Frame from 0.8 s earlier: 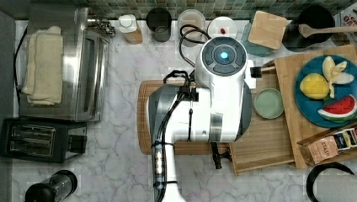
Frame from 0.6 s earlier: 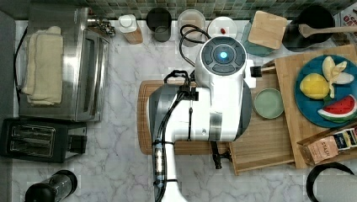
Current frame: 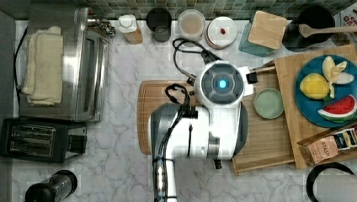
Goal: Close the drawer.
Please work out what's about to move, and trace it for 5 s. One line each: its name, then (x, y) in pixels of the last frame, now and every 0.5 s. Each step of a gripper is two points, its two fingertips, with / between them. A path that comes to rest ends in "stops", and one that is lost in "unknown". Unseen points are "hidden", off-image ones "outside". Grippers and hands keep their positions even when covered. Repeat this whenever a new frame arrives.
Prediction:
wooden drawer with black handle: (259, 119) (259, 119) (259, 119) (259, 119) (259, 119) (259, 119) (259, 119) (262, 118) (269, 117) (278, 115) (294, 112)
small green bowl: (269, 103) (269, 103) (269, 103) (269, 103) (269, 103) (269, 103) (269, 103) (271, 103) (278, 102) (286, 100) (293, 98)
gripper: (209, 94)/(205, 91) (201, 113)/(196, 112) (193, 117)/(187, 117) (188, 125)/(183, 125) (189, 132)/(184, 132) (190, 137)/(185, 138) (196, 138)/(192, 139) (208, 138)/(204, 140) (214, 130)/(210, 131) (225, 122)/(221, 124) (243, 120)/(239, 122)

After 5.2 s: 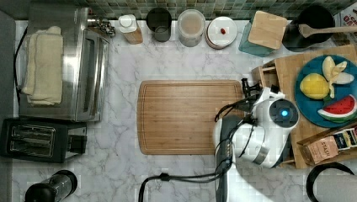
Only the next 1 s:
wooden drawer with black handle: (301, 110) (314, 108) (317, 107)
gripper: (251, 119)/(247, 121) (267, 116)/(263, 117) (267, 115)/(263, 117)

